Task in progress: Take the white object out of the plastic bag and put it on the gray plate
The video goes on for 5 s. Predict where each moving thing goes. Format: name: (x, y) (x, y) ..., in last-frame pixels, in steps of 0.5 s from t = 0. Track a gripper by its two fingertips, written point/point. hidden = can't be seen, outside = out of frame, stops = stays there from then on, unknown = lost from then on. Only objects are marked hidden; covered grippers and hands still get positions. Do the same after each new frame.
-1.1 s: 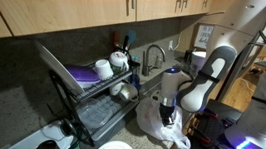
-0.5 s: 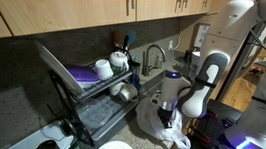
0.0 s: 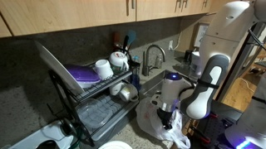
gripper: (159, 126)/(162, 131) (162, 129)/(162, 130) (161, 128)/(162, 129) (159, 126)/(160, 127) (161, 127)/(164, 133) (161, 125)/(166, 134) (163, 127)/(165, 131) (163, 129)/(164, 129) (162, 127)/(162, 128) (163, 125)/(163, 125) (163, 125)/(163, 126)

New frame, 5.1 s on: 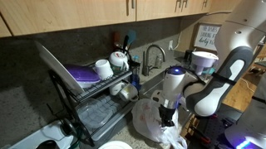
gripper: (163, 125)/(163, 126) (163, 122)/(163, 122) (168, 119)/(168, 119) (173, 125)/(173, 126) outside outside outside outside outside outside outside

